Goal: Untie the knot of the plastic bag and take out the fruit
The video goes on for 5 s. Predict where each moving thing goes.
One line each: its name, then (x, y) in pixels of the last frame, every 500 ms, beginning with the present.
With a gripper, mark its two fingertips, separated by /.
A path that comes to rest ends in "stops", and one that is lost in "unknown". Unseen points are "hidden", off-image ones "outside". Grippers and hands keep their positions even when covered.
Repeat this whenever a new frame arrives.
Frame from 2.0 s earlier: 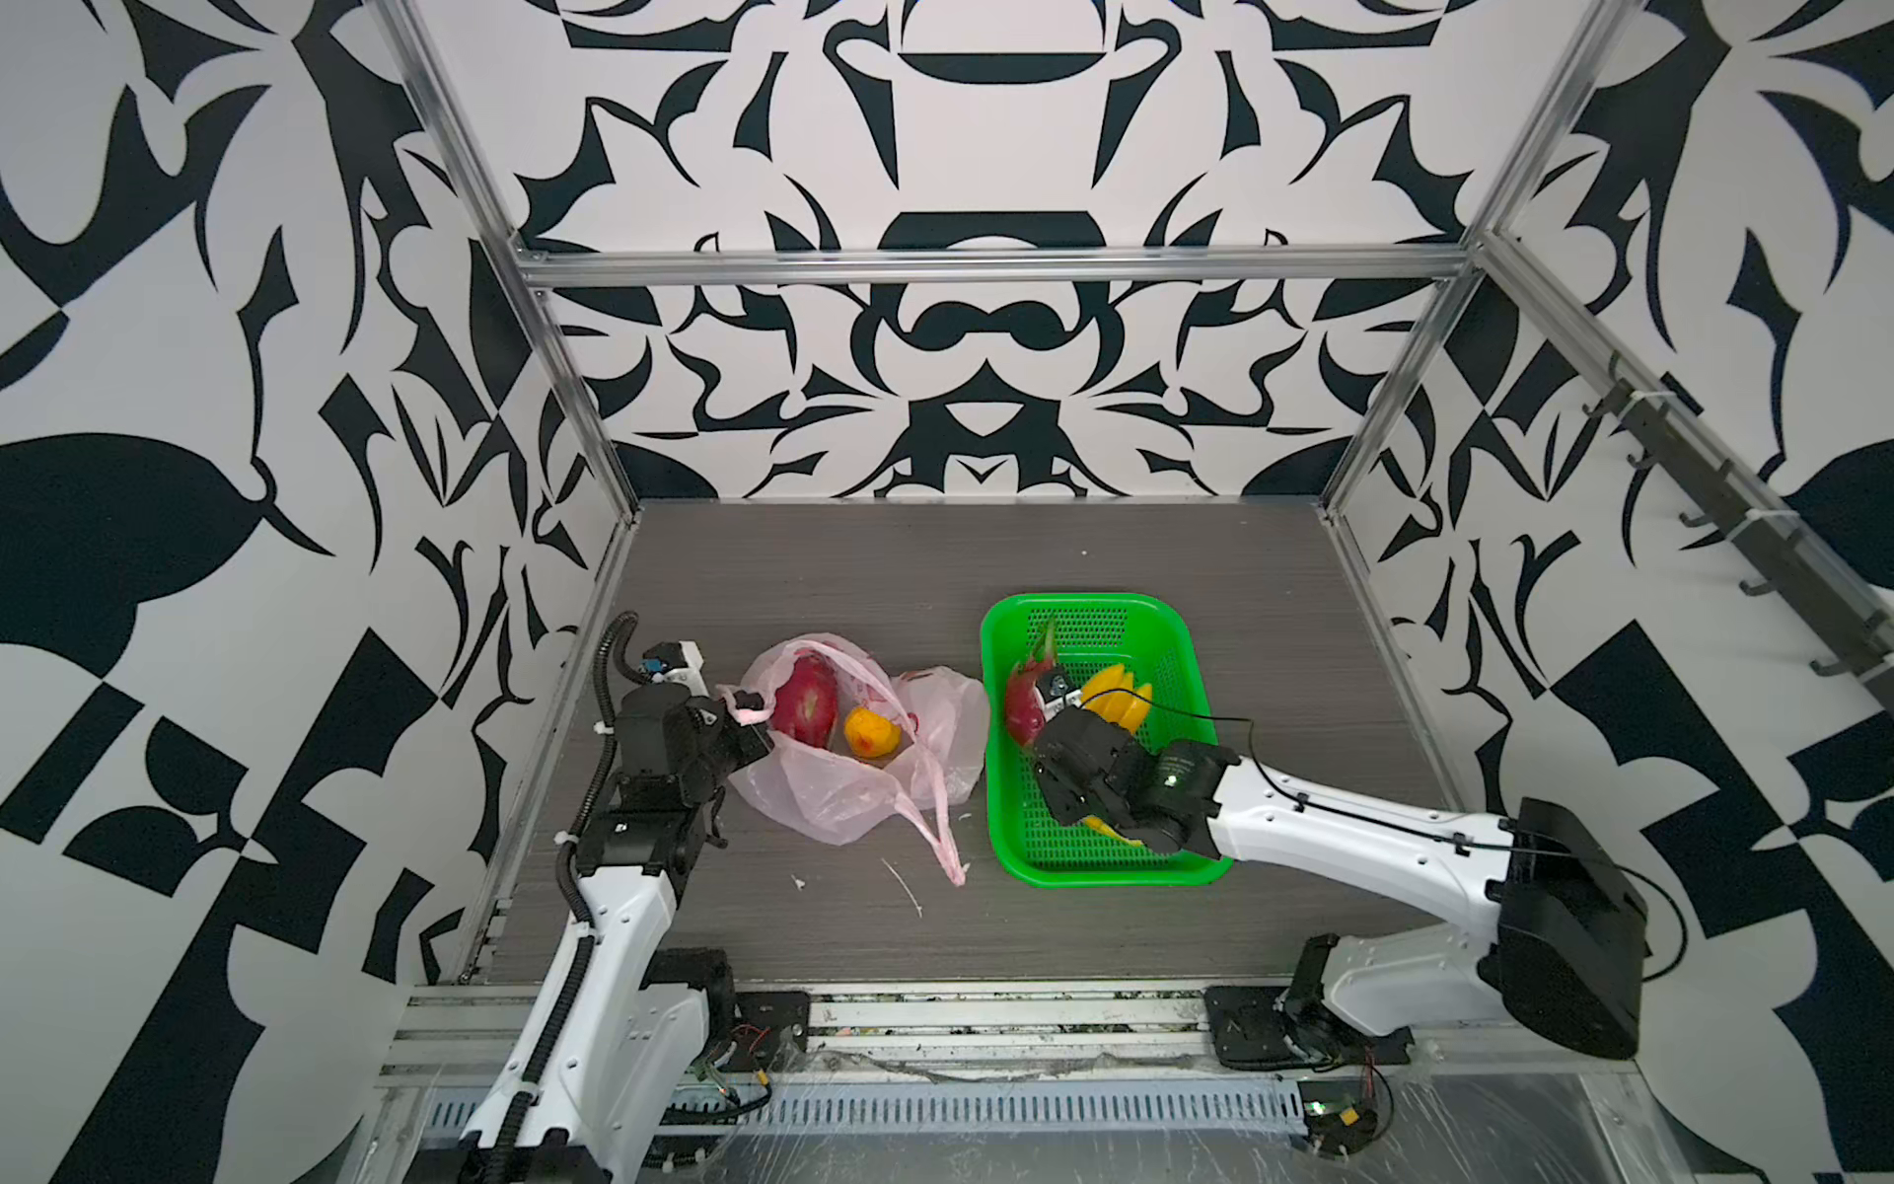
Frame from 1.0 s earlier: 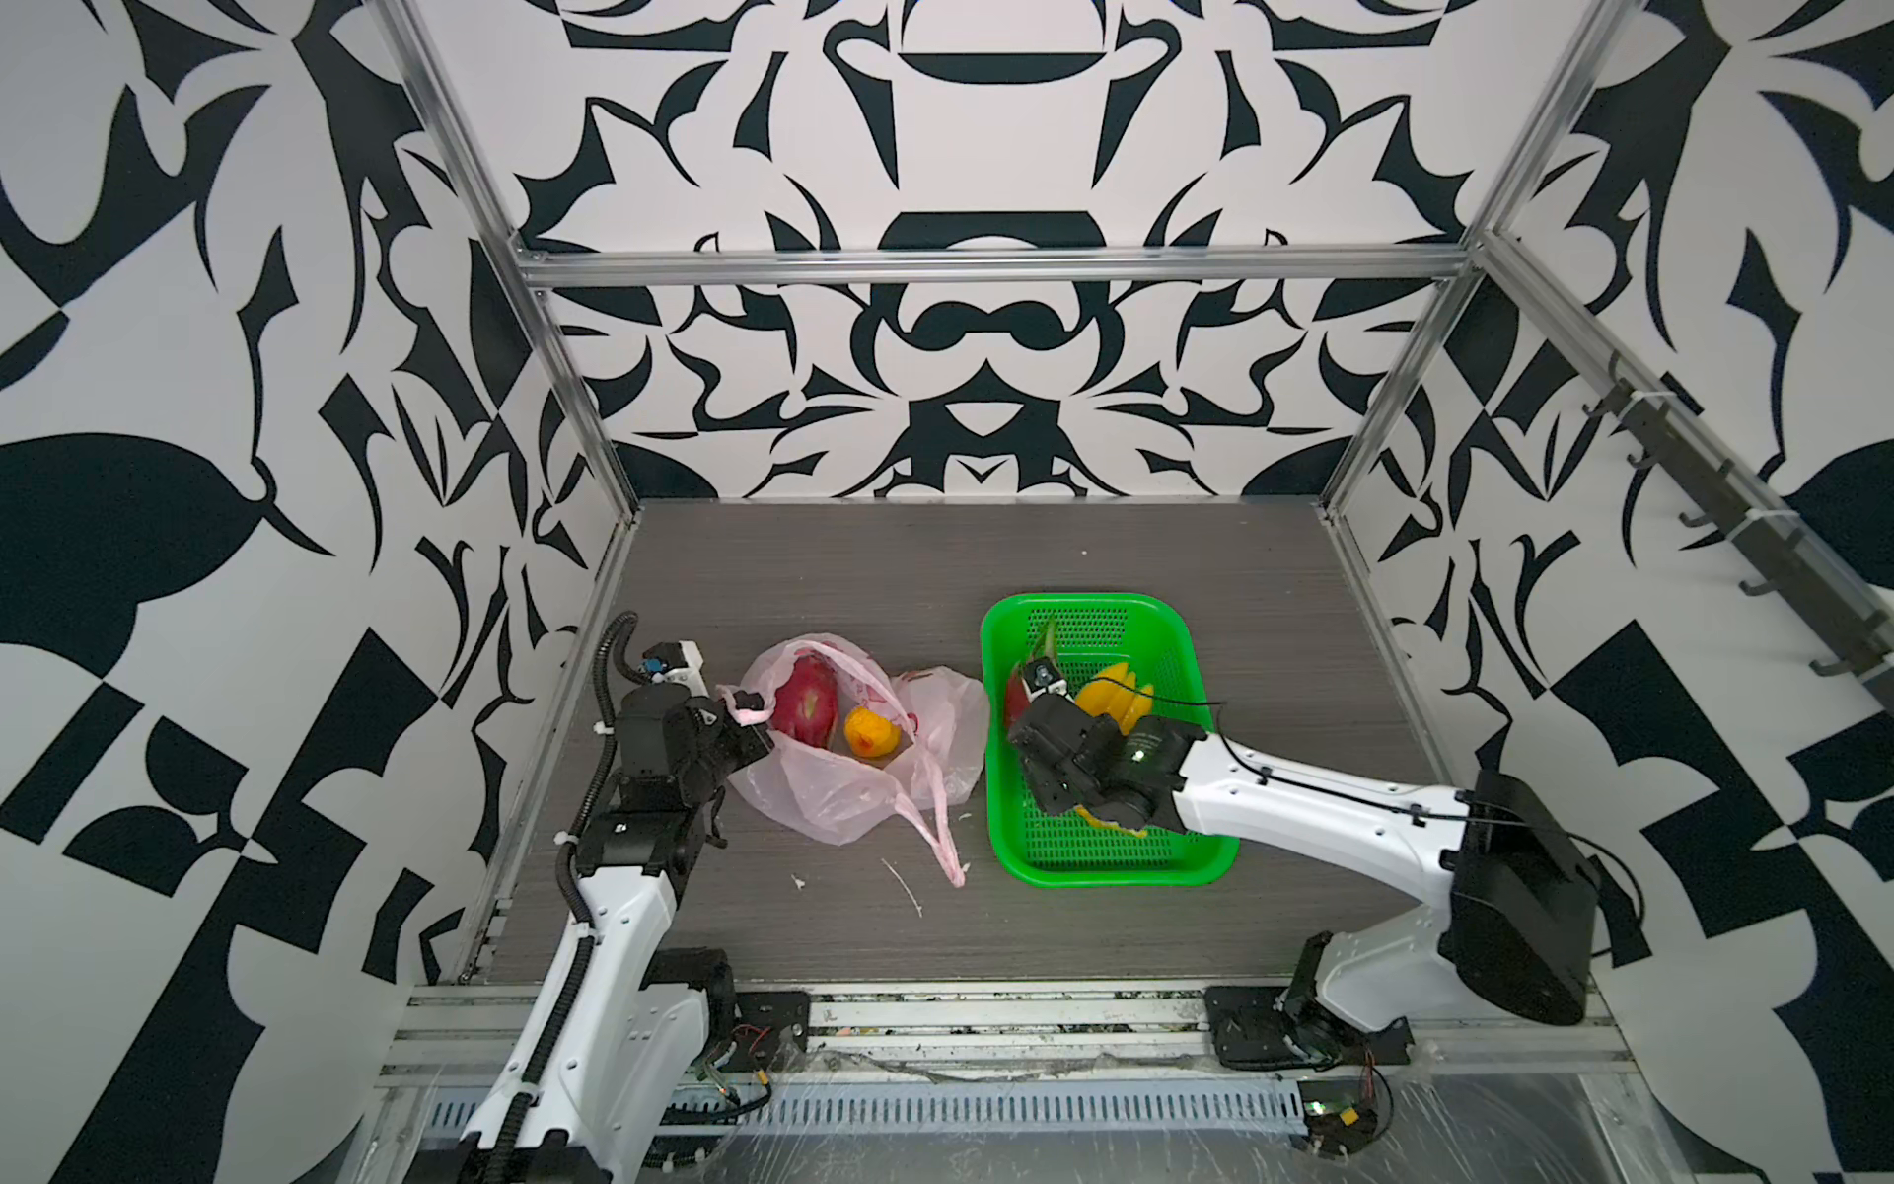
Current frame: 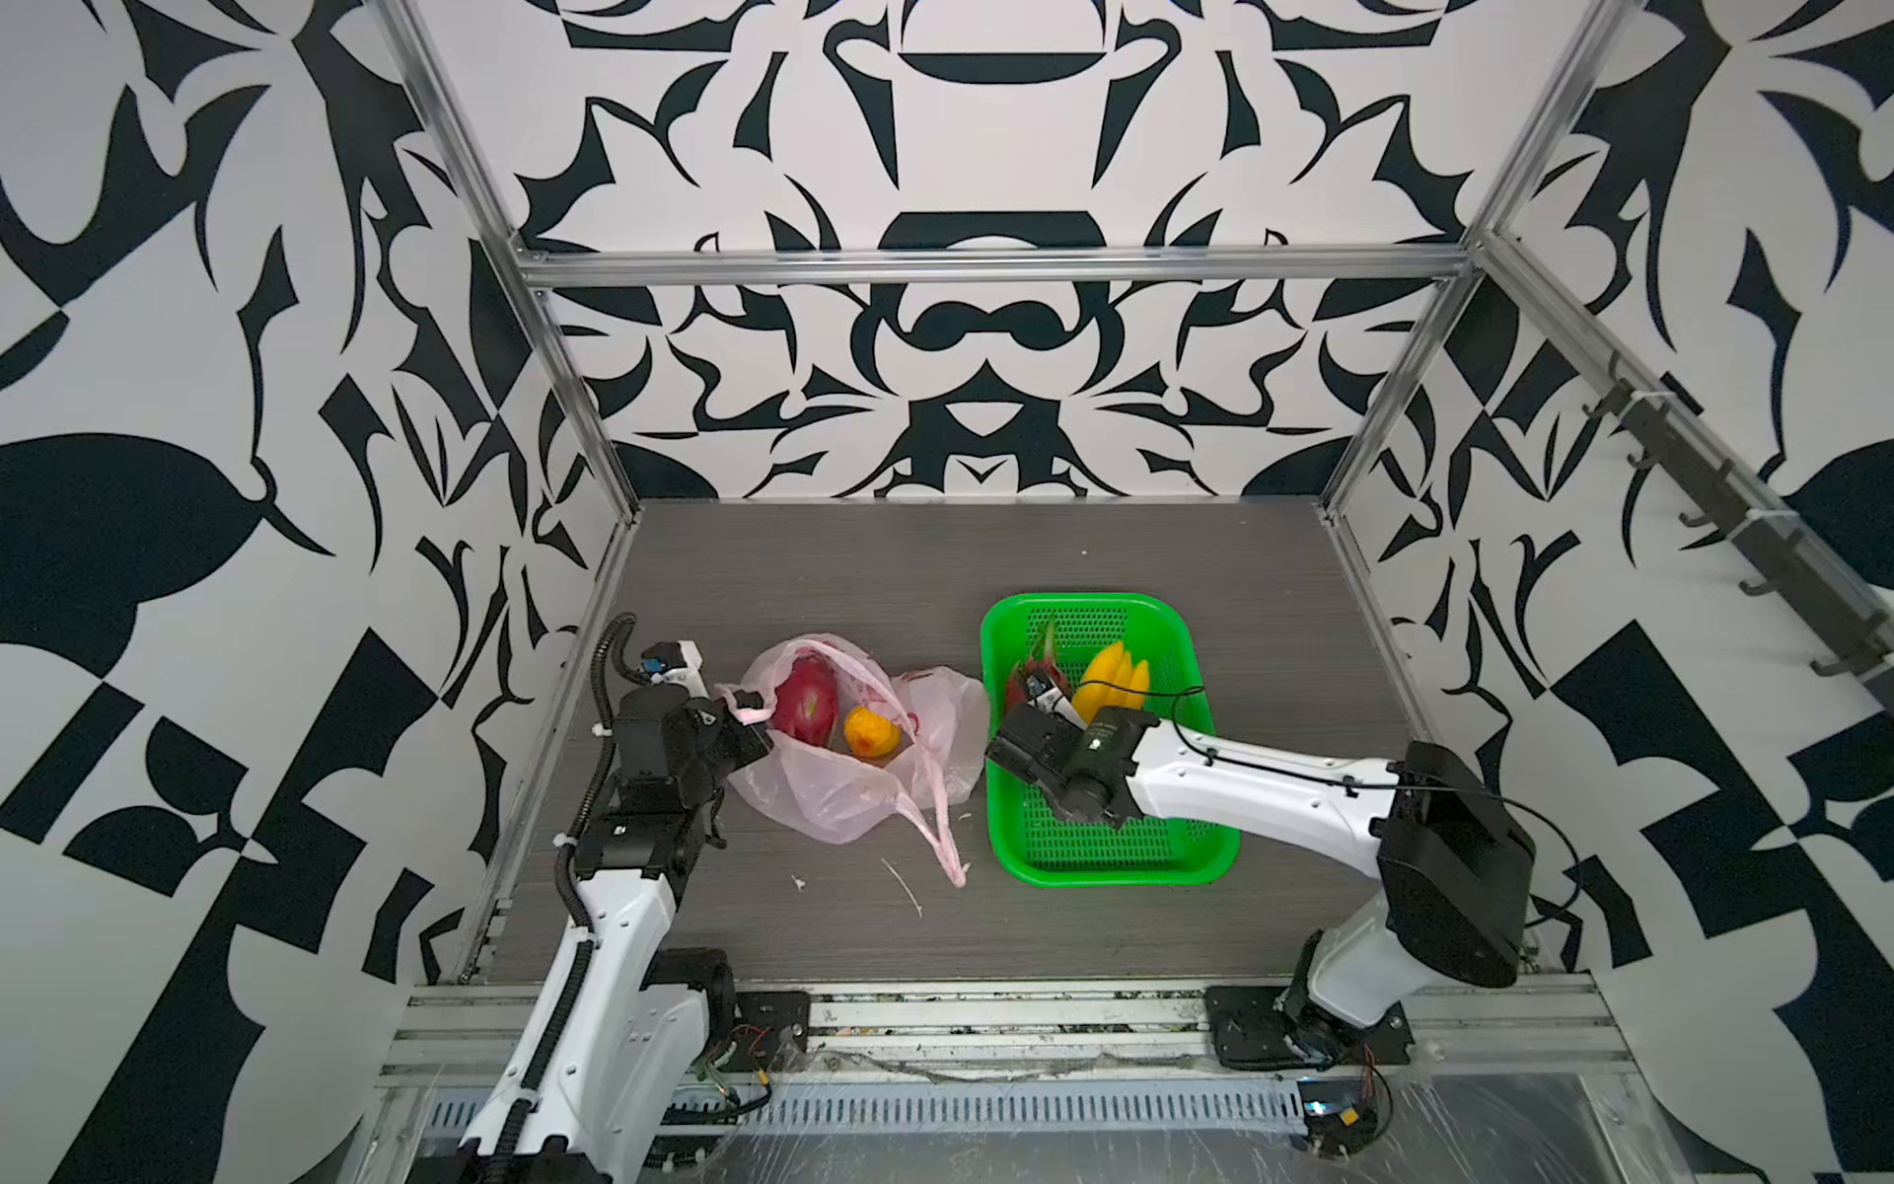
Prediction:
red dragon fruit: (805, 704) (805, 704) (805, 704) (805, 707) (807, 718) (811, 725) hidden (820, 743) stops
robot's left gripper: (757, 698)/(758, 697) (755, 697)/(756, 697) (756, 699)/(756, 698) (753, 698)/(754, 697) (764, 710)/(765, 710) (779, 744)/(780, 744) (791, 767)/(792, 767) stops
robot's right gripper: (1075, 765)/(1098, 752) (1091, 749)/(1113, 735) (1073, 757)/(1114, 731) (1039, 717)/(1084, 694) (888, 737)/(924, 709) (843, 785)/(872, 761) (822, 764)/(851, 747) (836, 762)/(858, 752) (849, 755)/(885, 742) (853, 744)/(900, 730) (851, 730)/(903, 725)

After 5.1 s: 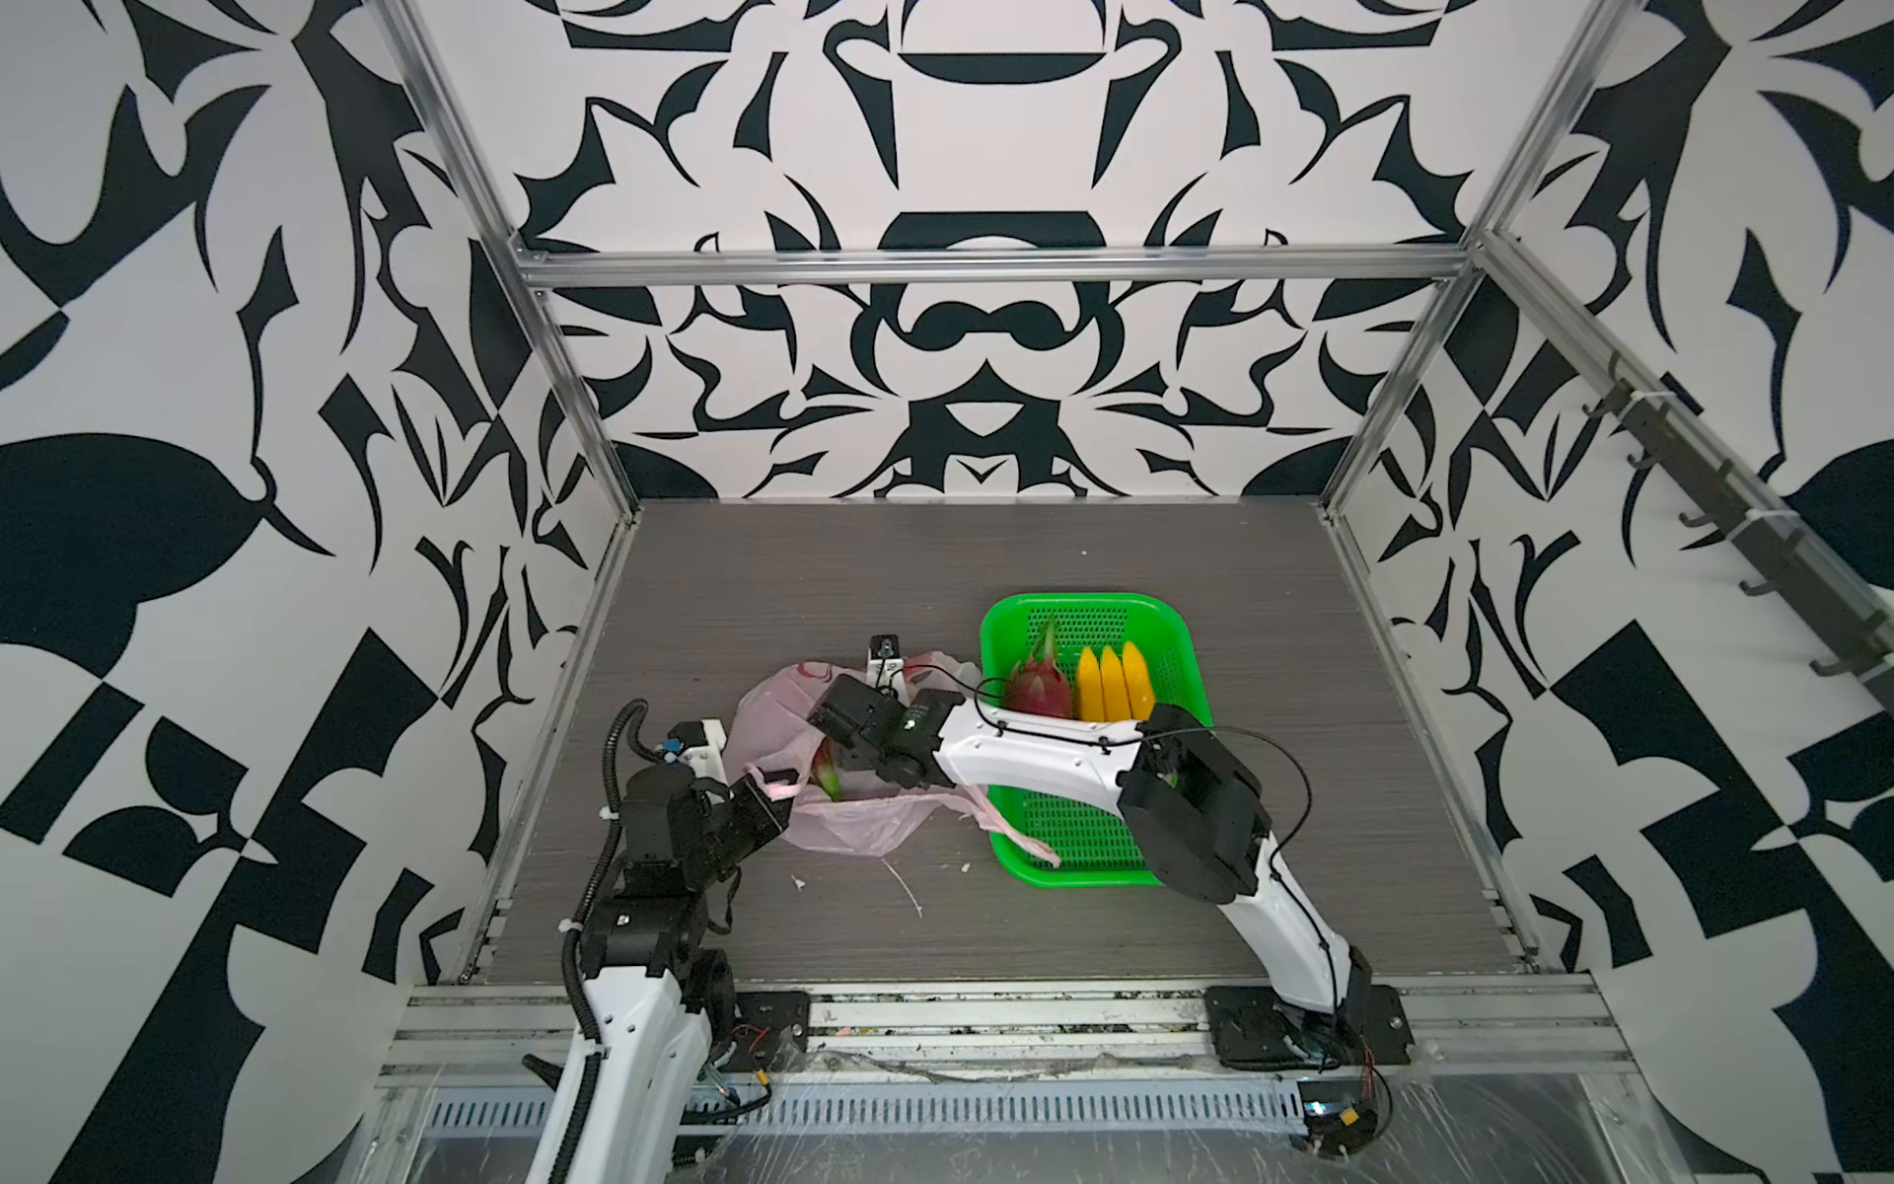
orange fruit: hidden hidden hidden hidden hidden hidden hidden hidden hidden (929, 654) (1006, 647)
robot's left gripper: (795, 776)/(796, 776) (798, 778)/(799, 777) (800, 779)/(801, 778) (800, 779)/(801, 779) (800, 780)/(801, 779) (800, 781)/(801, 780) (801, 775)/(802, 775) (800, 749)/(801, 748) (797, 737)/(798, 736) (795, 730)/(796, 729) (793, 721)/(794, 720)
robot's right gripper: (852, 726)/(904, 724) (846, 707)/(902, 711) (835, 689)/(891, 696) (836, 697)/(887, 704) (839, 699)/(884, 705) (847, 702)/(892, 706) (835, 692)/(881, 695) (825, 698)/(872, 697) (824, 703)/(873, 696) (853, 674)/(905, 663) (991, 640)/(1045, 635)

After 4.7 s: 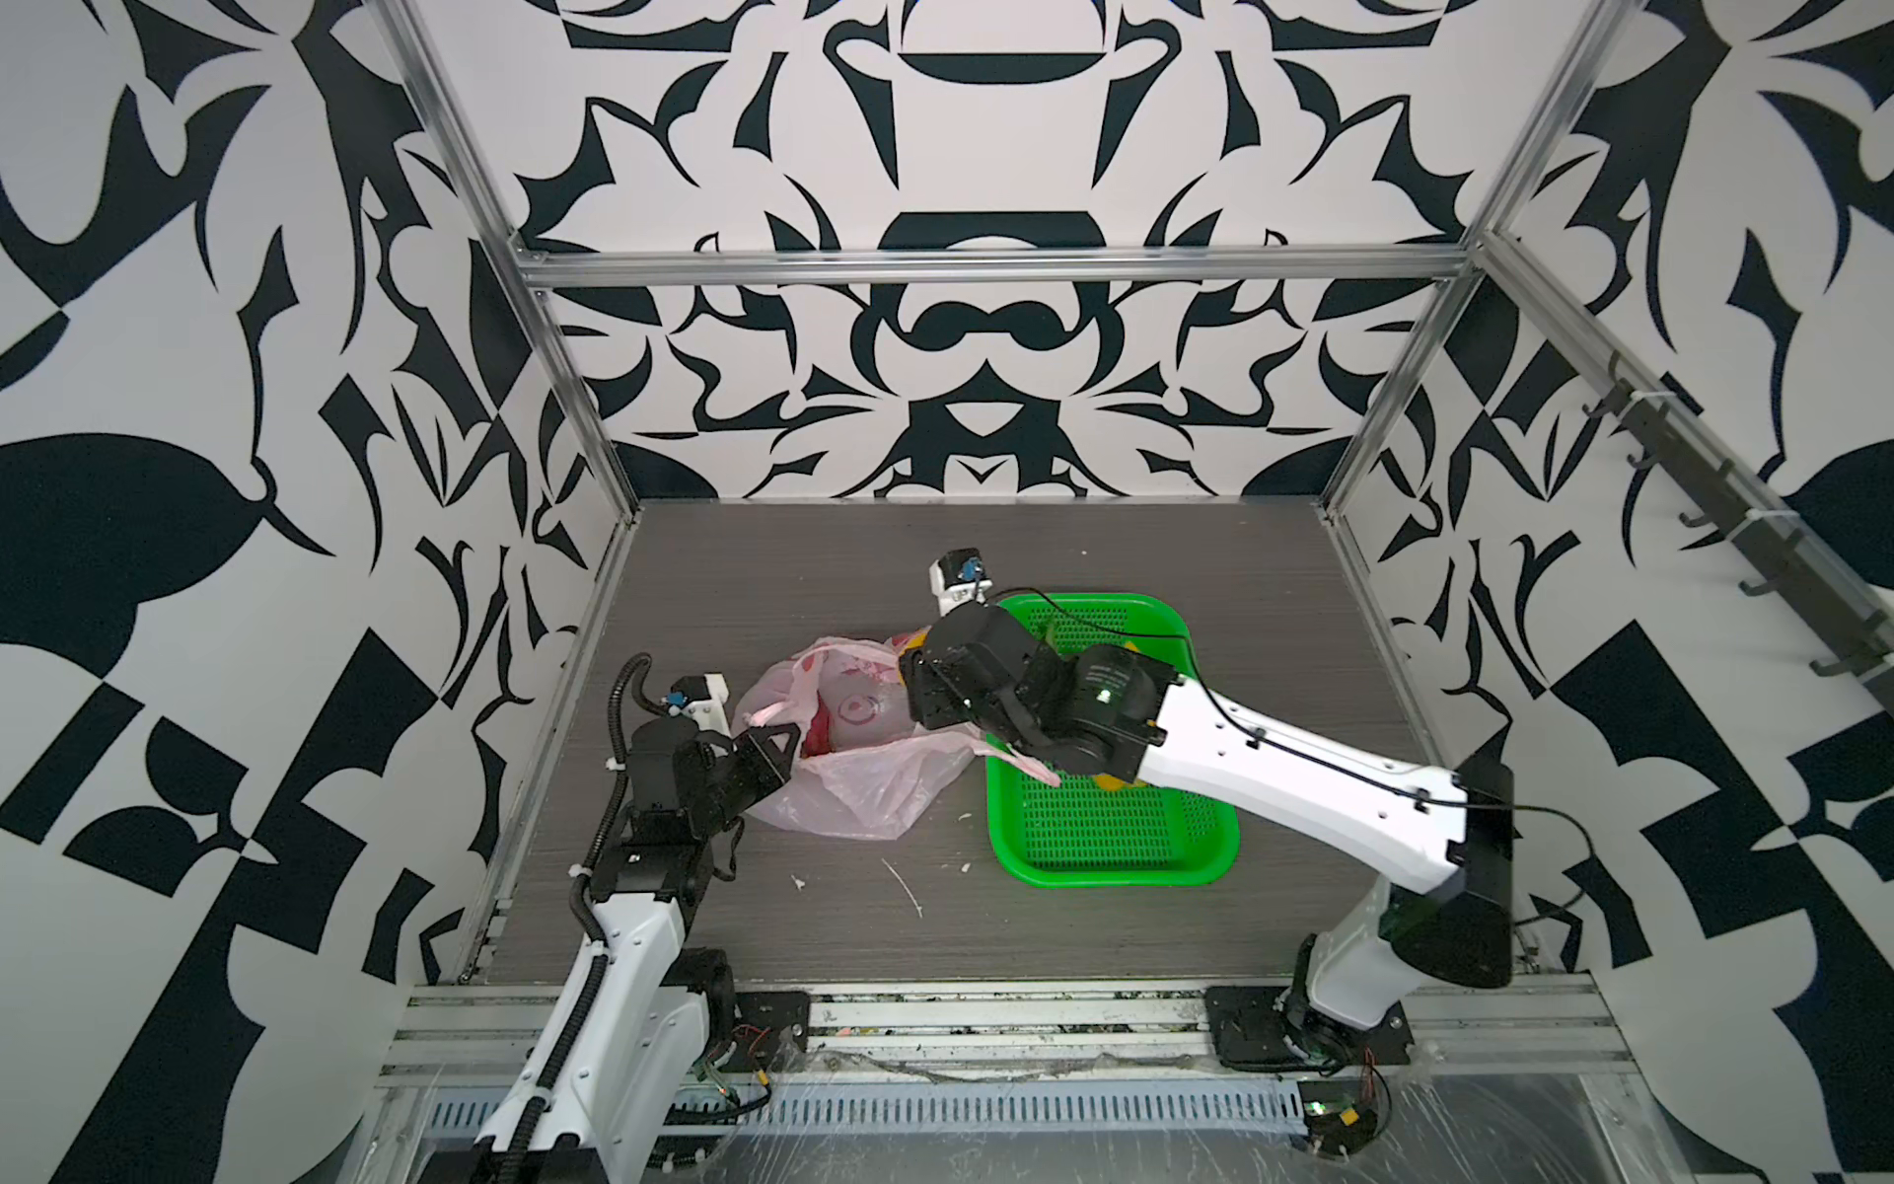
orange fruit: (929, 654) (1056, 642) hidden hidden hidden hidden (1053, 798) stops
robot's right gripper: (905, 660)/(957, 650) (1030, 643)/(1084, 639) (1065, 675)/(1119, 672) (1061, 712)/(1114, 710) (1042, 748)/(1092, 747) (1029, 772)/(1077, 772) (1023, 785)/(1069, 785) (1020, 793)/(1066, 792) (1017, 796)/(1072, 796) stops

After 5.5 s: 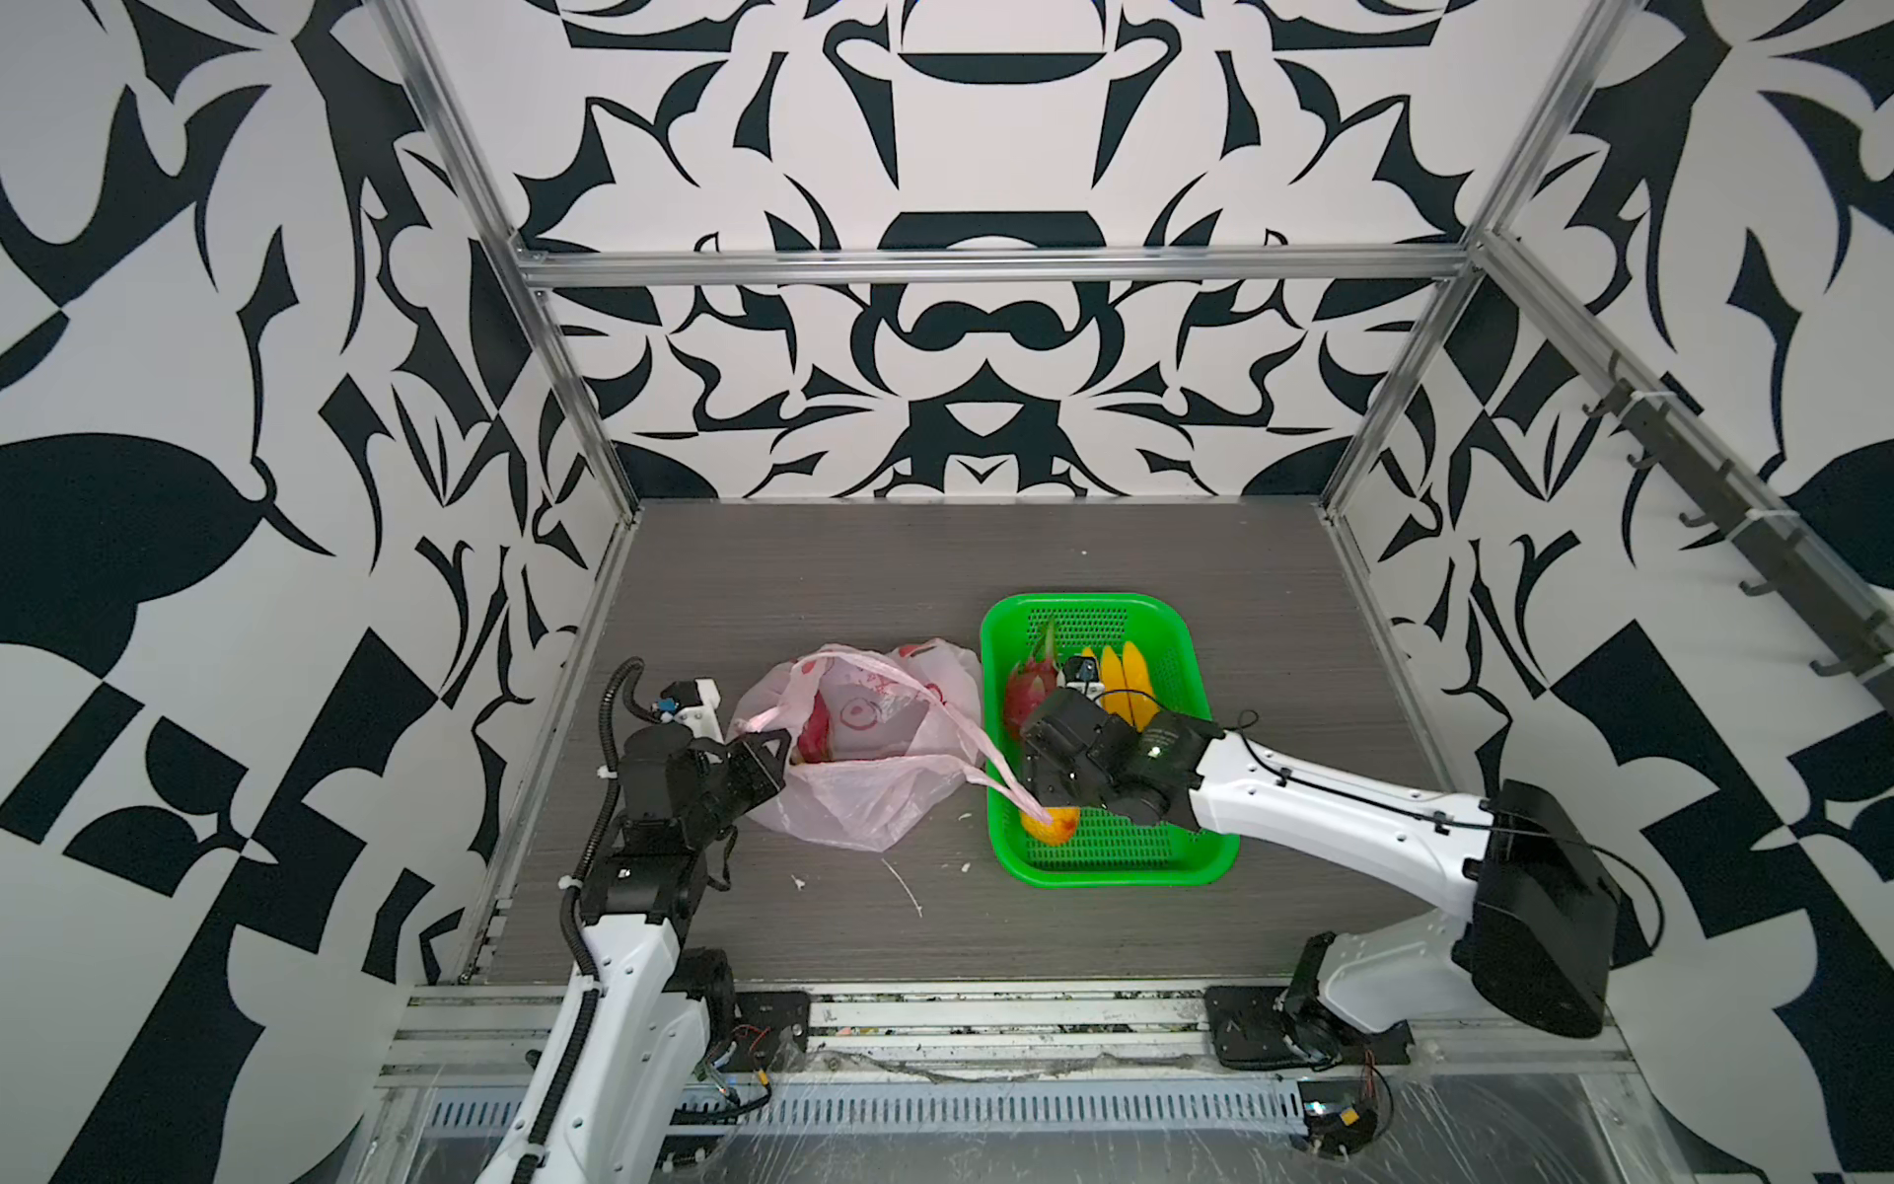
robot's right gripper: (1026, 767)/(1090, 767) (1030, 715)/(1092, 707) (988, 675)/(1045, 655) (878, 684)/(910, 663) (819, 761)/(842, 745) (824, 804)/(848, 790) (806, 769)/(851, 755) (784, 738)/(840, 726) (769, 728)/(828, 715) (765, 727)/(821, 717) (765, 746)/(819, 735)

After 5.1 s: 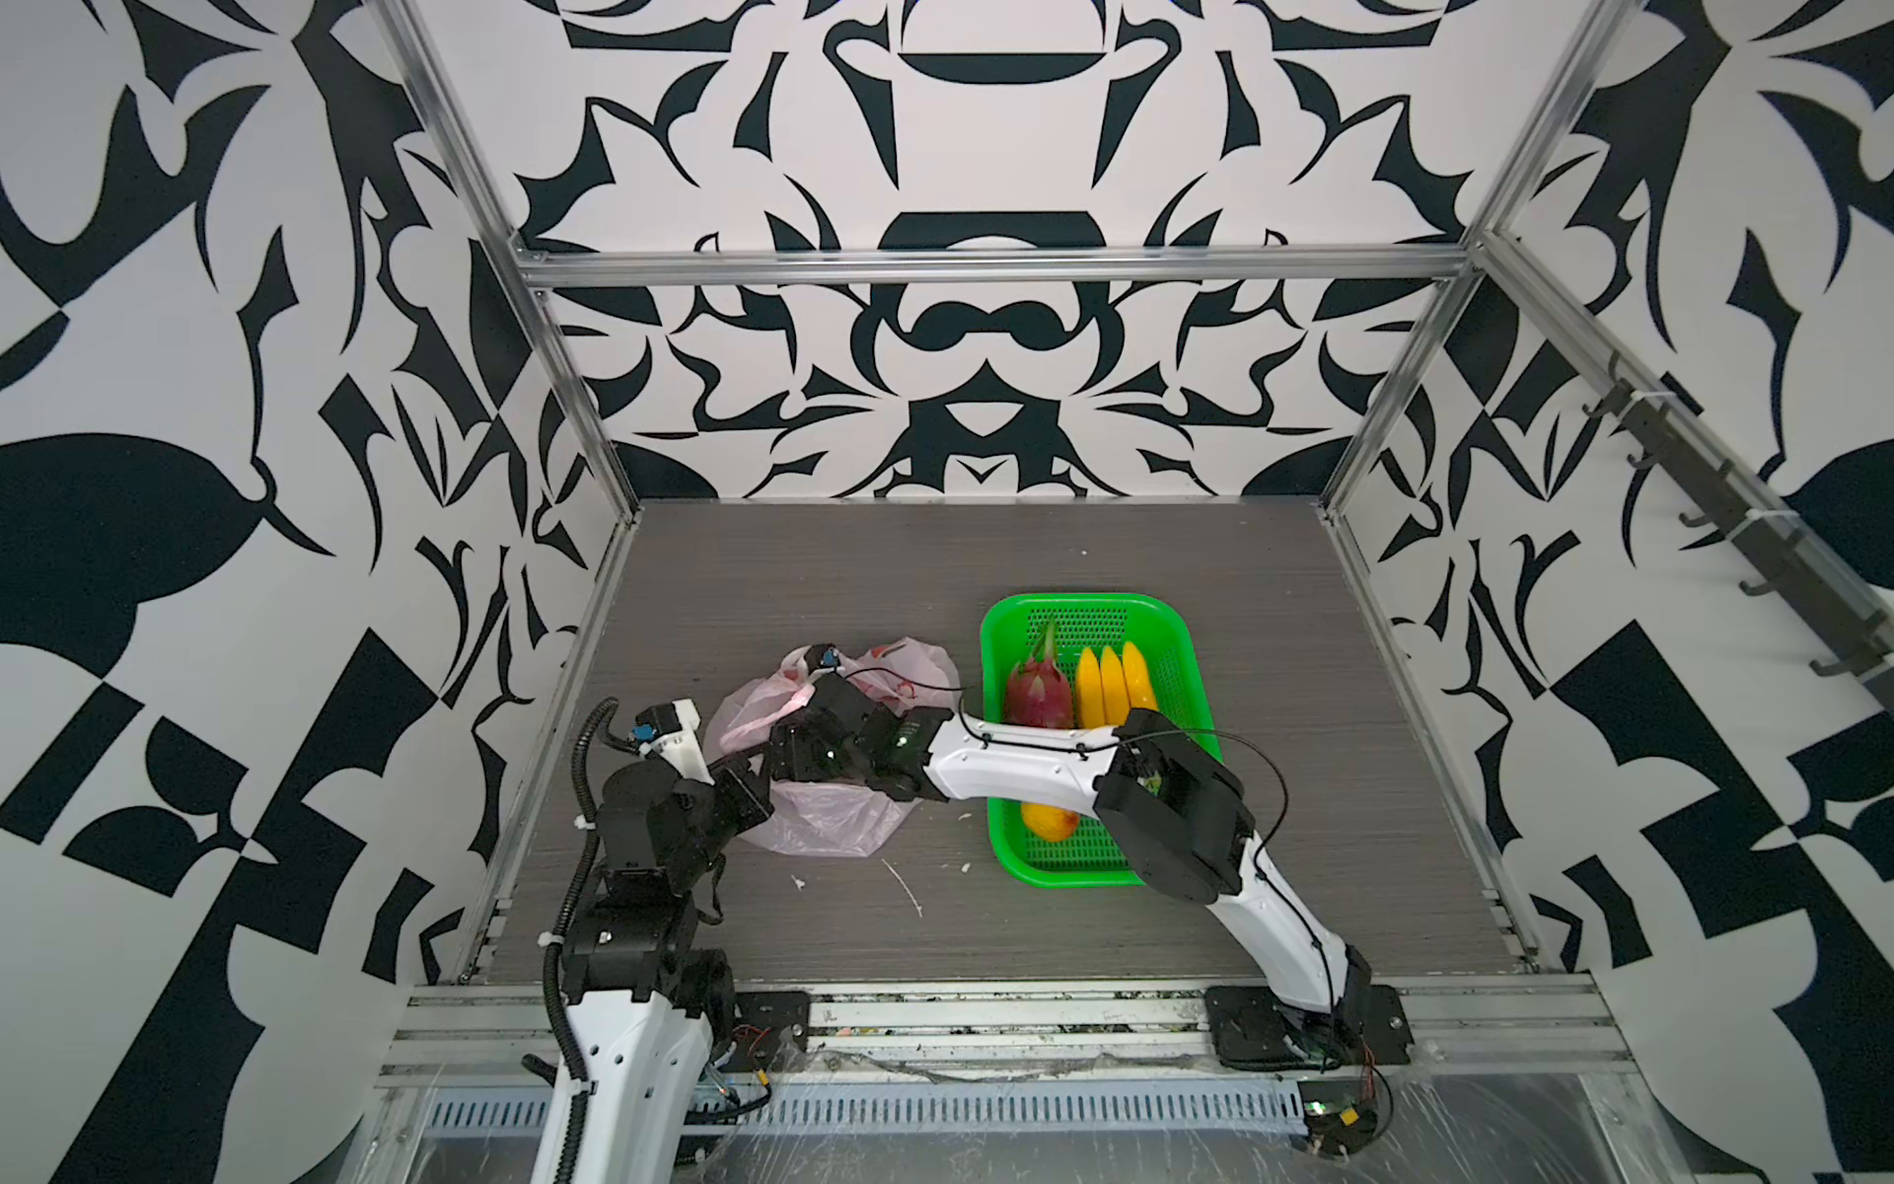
robot's right gripper: (764, 751)/(819, 740) (770, 765)/(814, 755) (782, 764)/(800, 760) (790, 756)/(794, 755) (788, 734)/(796, 731) (781, 763)/(817, 751) (772, 775)/(812, 760) (784, 770)/(798, 765) (802, 764)/(810, 761) (814, 748)/(821, 746) (836, 742)/(842, 740)

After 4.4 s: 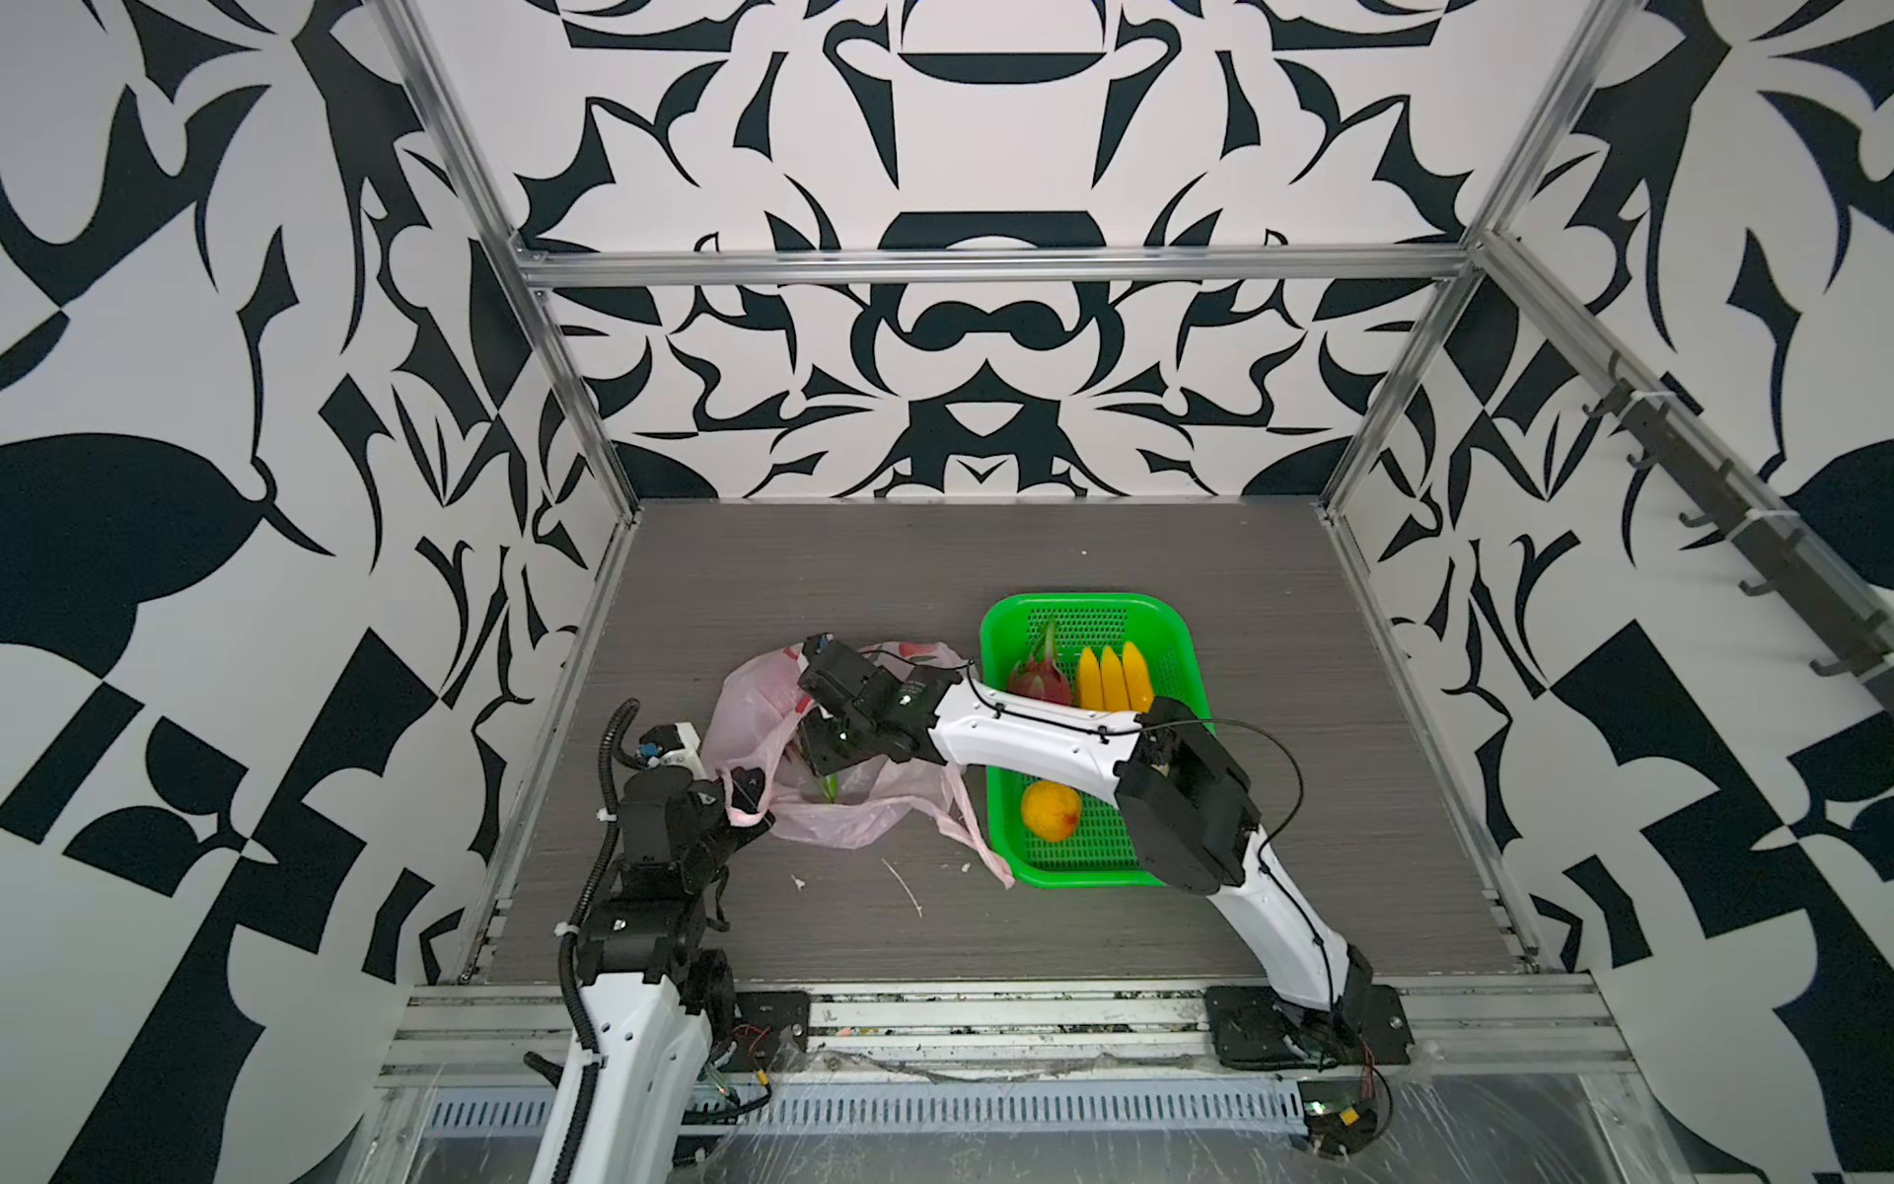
robot's left gripper: (760, 775)/(761, 774) (756, 764)/(757, 764) (746, 729)/(747, 728) (747, 714)/(748, 714) (757, 724)/(758, 723) (765, 725)/(766, 724) (770, 730)/(771, 730) (772, 736)/(773, 736) stops
robot's right gripper: (810, 747)/(817, 745) (835, 745)/(841, 743) (862, 767)/(868, 765) (874, 780)/(879, 778) (871, 785)/(893, 778) (852, 774)/(896, 759) (831, 758)/(892, 741) (808, 734)/(878, 716) stops

